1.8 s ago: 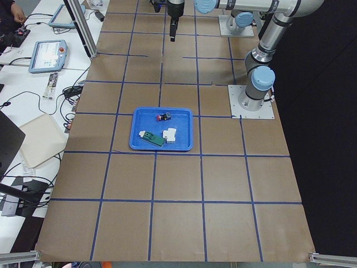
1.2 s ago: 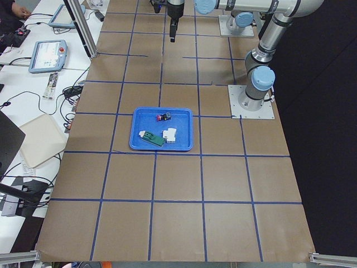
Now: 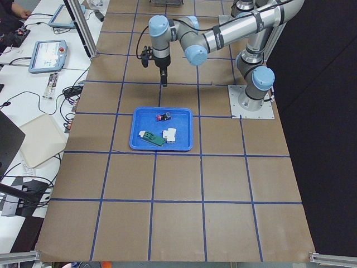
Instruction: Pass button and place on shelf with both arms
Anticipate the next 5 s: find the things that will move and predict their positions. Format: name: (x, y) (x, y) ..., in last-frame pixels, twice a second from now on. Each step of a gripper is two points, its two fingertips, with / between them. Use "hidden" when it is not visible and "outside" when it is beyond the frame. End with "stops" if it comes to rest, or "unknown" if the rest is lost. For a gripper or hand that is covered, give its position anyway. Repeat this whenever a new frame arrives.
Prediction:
red and black push button: (163, 117) (163, 117) (163, 117) (163, 117) (164, 117) (164, 118) (164, 118) (164, 118) (159, 101) (149, 63) (139, 28)
robot's left gripper: (165, 87)/(165, 75) (164, 108)/(162, 96) (164, 117)/(162, 105) (167, 120)/(164, 108) (167, 122)/(164, 110) (167, 123)/(165, 113) (168, 123)/(166, 114) (168, 122)/(167, 116) (165, 117)/(165, 111) (156, 90)/(158, 85) (153, 58)/(158, 54)

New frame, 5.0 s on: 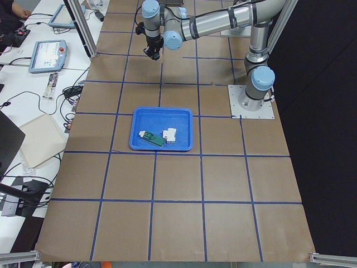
robot's left gripper: (153, 60)/(158, 56) (157, 37)/(163, 35) (163, 28)/(169, 27) (165, 28)/(171, 27) (166, 25)/(172, 24) (168, 24)/(174, 23) (169, 23)/(175, 22) stops
robot's right gripper: outside outside outside outside (170, 3)/(159, 1) (173, 6)/(161, 4) (178, 7)/(164, 7) (182, 6)/(168, 7) (182, 7)/(168, 8) (181, 10)/(167, 11) (182, 15)/(168, 15)

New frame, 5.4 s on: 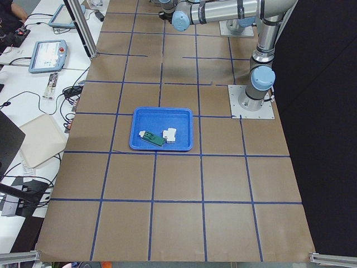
robot's left gripper: (170, 22)/(176, 21) (170, 21)/(176, 21) (170, 21)/(176, 20) (166, 20)/(180, 19) (170, 23)/(184, 19) (174, 24)/(187, 16) (178, 27)/(185, 17) (173, 30)/(176, 19) (171, 31)/(174, 20) (168, 31)/(170, 20) (167, 31)/(170, 20)
robot's right gripper: (181, 16)/(168, 16) (178, 17)/(170, 17) (176, 16)/(171, 17) (176, 16)/(170, 16) (169, 5)/(164, 5) outside outside outside outside outside outside

